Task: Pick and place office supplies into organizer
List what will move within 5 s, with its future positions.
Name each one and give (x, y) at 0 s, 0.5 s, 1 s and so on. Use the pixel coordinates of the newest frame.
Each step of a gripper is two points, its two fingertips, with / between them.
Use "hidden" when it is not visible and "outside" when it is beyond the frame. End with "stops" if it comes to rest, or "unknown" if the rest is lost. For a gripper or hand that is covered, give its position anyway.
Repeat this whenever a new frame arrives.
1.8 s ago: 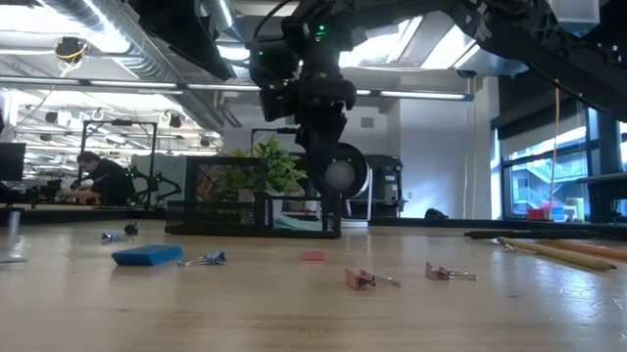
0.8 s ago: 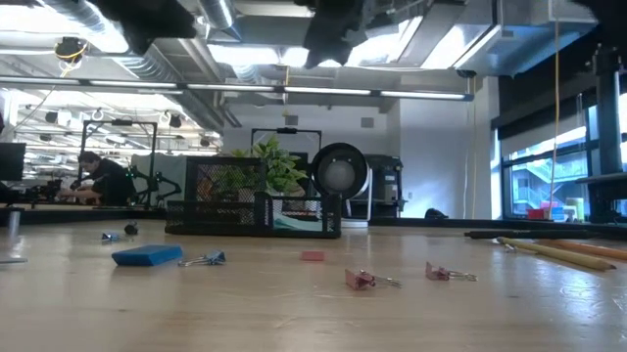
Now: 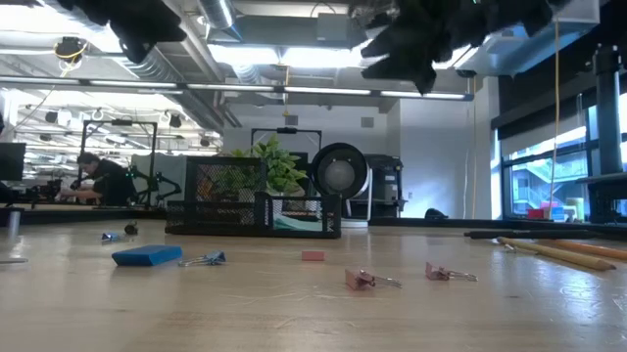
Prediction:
robot's left gripper: (183, 34)/(178, 22) (163, 60)/(143, 36) (143, 130)/(121, 128) (154, 174)/(130, 177) (147, 212)/(122, 216) (147, 225)/(121, 231) (138, 232)/(110, 237) (138, 232)/(113, 238) (144, 229)/(121, 236) (144, 226)/(121, 232) (131, 234)/(110, 238)
robot's right gripper: (361, 56)/(362, 75) (364, 76)/(366, 94) (364, 75)/(366, 94) (364, 75)/(366, 95) (365, 79)/(367, 98) stops

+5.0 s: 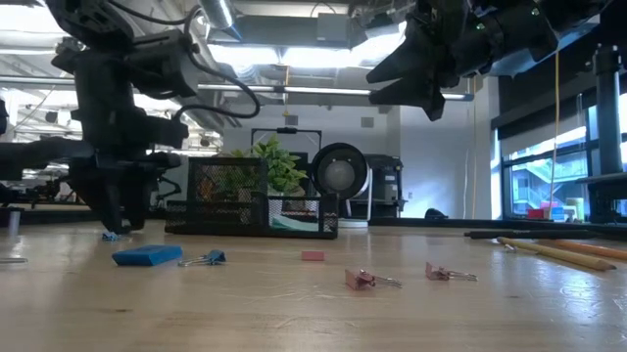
black pen: (126, 230) (96, 228) (78, 222) (91, 182) (195, 81) (230, 53) (252, 88) (252, 125) (239, 153) (232, 165) (228, 190)
robot's left gripper: (131, 234)/(110, 238) (125, 235)/(112, 238) (119, 236)/(113, 237) (135, 189)/(129, 188) (244, 28)/(241, 25) (268, 16)/(267, 12) (291, 61)/(291, 58) (279, 93)/(279, 90) (265, 122)/(265, 119) (261, 136)/(261, 133) (263, 161)/(262, 160)

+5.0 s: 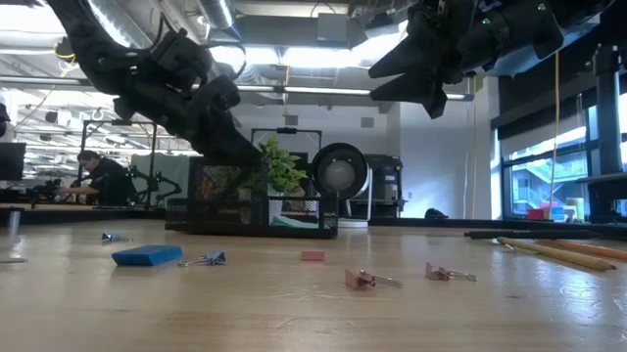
robot's left gripper: (263, 161)/(262, 160) (265, 156)/(265, 151) (266, 100)/(264, 93) (218, 20)/(205, 6) outside outside outside outside outside outside outside

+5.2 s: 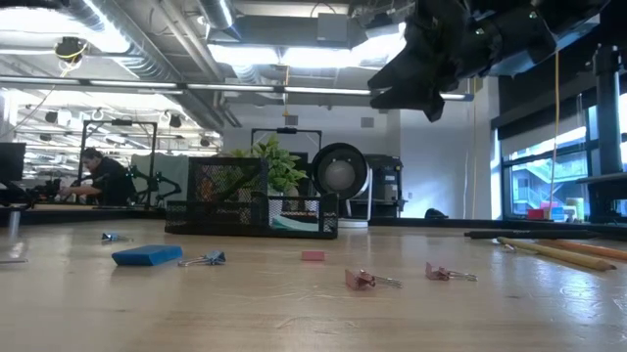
red-handled scissors: (6, 260) (6, 260) (6, 260) (6, 260) (6, 260) (6, 260) (7, 259) (9, 257) hidden (92, 37) (174, 22)
robot's left gripper: outside outside outside outside outside outside outside outside outside (60, 56)/(51, 39) (165, 56)/(165, 40)
robot's right gripper: (367, 87)/(369, 104) (367, 87)/(369, 105) (367, 87)/(369, 105) (367, 87)/(369, 105) (367, 87)/(369, 105) (367, 87)/(369, 105) (367, 87)/(369, 105) (367, 87)/(369, 105) (364, 80)/(367, 98) (357, 50)/(357, 71) outside

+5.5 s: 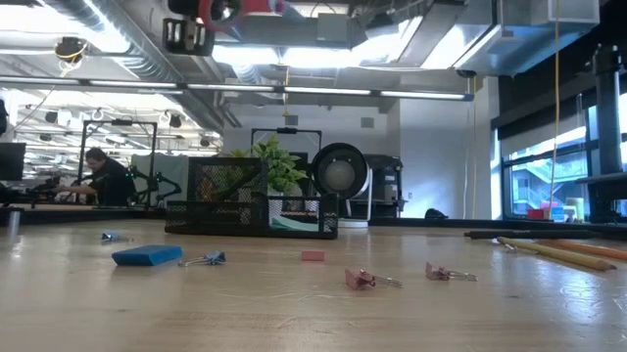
robot's right gripper: outside (311, 4)/outside outside outside outside (277, 17)/outside (273, 11)/outside (275, 13)/(271, 8) (273, 0)/outside outside outside

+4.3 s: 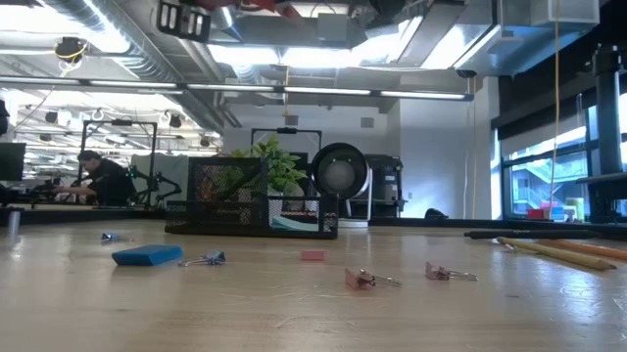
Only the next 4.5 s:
red-handled scissors: (265, 5) (265, 9) (234, 24) (236, 66) (226, 58) (223, 65) (221, 76) (240, 105) (237, 140) (238, 147)
robot's left gripper: outside outside outside (213, 16)/outside (185, 62)/(192, 52) (212, 30)/(216, 20) (196, 38)/(200, 28) (189, 31)/(192, 20) stops
robot's right gripper: outside outside (247, 22)/(249, 25) (240, 61)/(242, 64) (229, 53)/(232, 56) (223, 48)/(226, 51) (230, 73)/(232, 75) (244, 103)/(246, 105) (239, 137)/(242, 138) (242, 150)/(244, 151)

